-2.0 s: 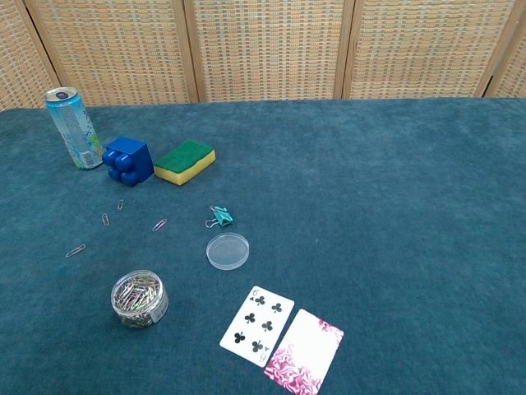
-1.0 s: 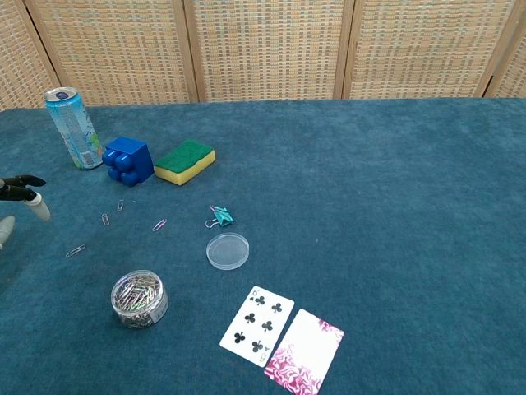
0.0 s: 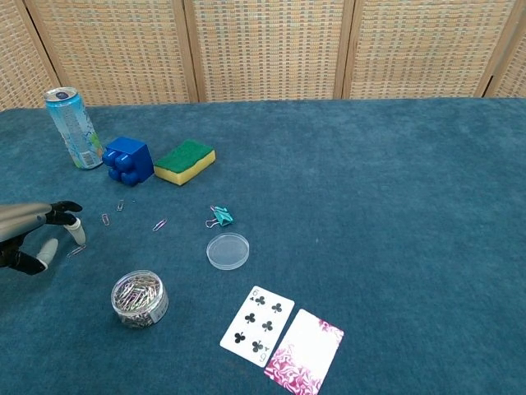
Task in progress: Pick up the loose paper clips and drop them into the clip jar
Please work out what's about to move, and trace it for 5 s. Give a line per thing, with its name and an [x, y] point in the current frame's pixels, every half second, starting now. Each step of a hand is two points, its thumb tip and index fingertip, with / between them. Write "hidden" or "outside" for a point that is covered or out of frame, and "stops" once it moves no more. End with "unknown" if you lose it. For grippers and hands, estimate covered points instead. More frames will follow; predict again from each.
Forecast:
paper clip: [76, 251] [75, 254] [75, 254] [75, 254] [75, 254] [75, 254] [75, 255] [73, 256] [77, 257] [103, 255] [119, 268]
robot hand: [55, 240]/[82, 243] [59, 250]/[91, 255] [59, 261]/[74, 241] [61, 256]/[70, 237] [63, 253]/[70, 243] [67, 255]/[72, 247] [72, 258]/[76, 251] [72, 258]/[73, 254] [76, 258]/[76, 255] [101, 257]/[103, 253] [116, 269]/[119, 265]

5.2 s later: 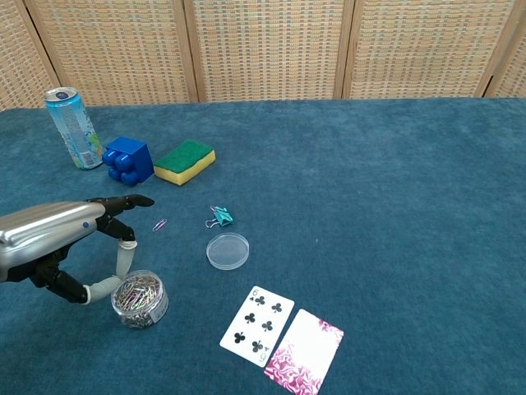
paper clip: [122, 280] [130, 290] stops
robot hand: [119, 280]/[122, 276] [116, 274]/[155, 214] [88, 233]/[117, 201] [85, 221]/[102, 207] [101, 217]/[113, 209] [100, 218]/[112, 211] [96, 223]/[109, 214] [90, 227]/[104, 218] [88, 227]/[102, 219] [95, 225]/[105, 220] [101, 225]/[109, 221]

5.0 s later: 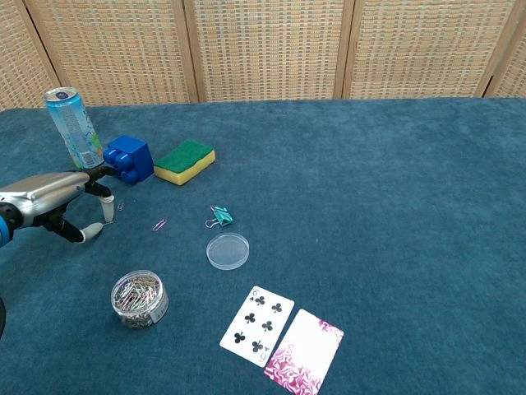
paper clip: [107, 223] [108, 226] [112, 228] [119, 202] [122, 242] [123, 288] [127, 295] stops
robot hand: [101, 225]/[109, 221] [104, 226]/[111, 223] [110, 229]/[113, 226] [115, 203]/[119, 202] [118, 240]/[122, 241] [118, 286]/[136, 272] [121, 265]/[155, 240] [127, 215]/[153, 214] [145, 208]/[163, 213] [148, 209]/[166, 214] [144, 217]/[164, 220]

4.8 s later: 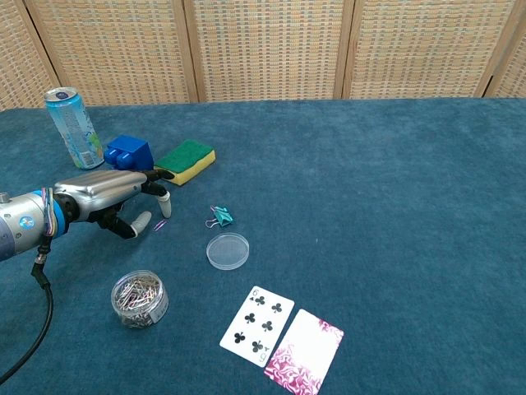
paper clip: [159, 225] [159, 232] [167, 233] [167, 233] [167, 233] [166, 233] [164, 233] [159, 234] [159, 235] [153, 235] [148, 229]
robot hand: [149, 213]/[168, 216] [136, 223]/[158, 225] [135, 223]/[157, 227] [146, 224]/[166, 207] [157, 233]/[174, 222] [158, 240]/[175, 227] [157, 242]/[173, 229] [156, 237]/[168, 226] [156, 239]/[163, 229] [155, 239]/[152, 234] [151, 231]/[146, 227]

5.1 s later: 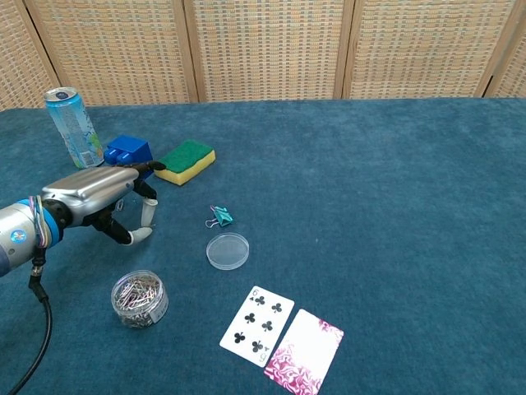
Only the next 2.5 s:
paper clip: [147, 227] [125, 229] [113, 266] [125, 279] [131, 290] [131, 290]
robot hand: [150, 230]/[145, 225] [129, 232]/[124, 227] [116, 270]/[111, 265] [123, 279]/[132, 264] [102, 265]/[149, 195] [74, 239]/[122, 132]

